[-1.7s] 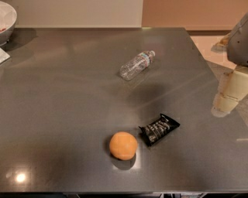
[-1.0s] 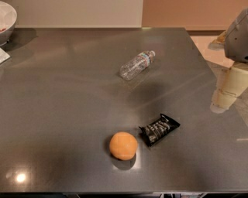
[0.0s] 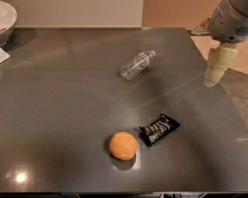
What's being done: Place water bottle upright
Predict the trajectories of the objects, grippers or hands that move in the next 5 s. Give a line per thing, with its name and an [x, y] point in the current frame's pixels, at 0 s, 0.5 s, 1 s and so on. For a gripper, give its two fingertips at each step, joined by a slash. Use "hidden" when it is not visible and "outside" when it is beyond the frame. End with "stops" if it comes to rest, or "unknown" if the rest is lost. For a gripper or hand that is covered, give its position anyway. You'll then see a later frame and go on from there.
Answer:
robot gripper with beige fingers: [192, 32]/[208, 84] [177, 29]/[198, 75] [163, 29]/[186, 70] [150, 31]/[177, 67] [141, 33]/[173, 67] [136, 37]/[169, 67] [130, 42]/[166, 68] [126, 46]/[162, 69] [123, 49]/[159, 70] [123, 53]/[154, 71] [128, 56]/[148, 69]

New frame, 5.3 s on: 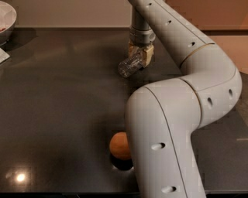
clear plastic water bottle: [135, 62] [136, 58] [136, 52] [136, 50] [134, 50] [132, 51] [132, 50] [129, 43] [129, 42] [128, 42] [123, 44]
robot gripper with beige fingers: [131, 57]/[144, 67] [132, 53]/[145, 62] [133, 47]/[146, 54] [131, 45]/[146, 53] [127, 45]/[143, 52] [125, 46]/[140, 50] [123, 47]/[139, 46] [120, 40]/[136, 40] [120, 40]/[136, 39] [119, 41]/[134, 39] [114, 43]/[129, 41]

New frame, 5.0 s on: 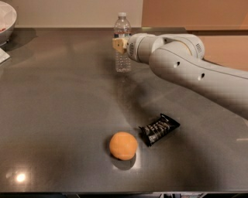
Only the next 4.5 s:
clear plastic water bottle: [123, 44] [120, 46] [119, 47] [119, 48] [119, 50] [120, 52] [121, 53] [120, 54] [123, 49] [125, 44]
robot gripper with beige fingers: [114, 43]/[129, 41] [112, 46]/[127, 42] [111, 48]/[126, 44] [111, 50]/[127, 45] [111, 51]/[127, 46] [112, 53]/[127, 47] [113, 54]/[129, 48] [110, 56]/[129, 49] [107, 60]/[137, 46] [104, 63]/[146, 43]

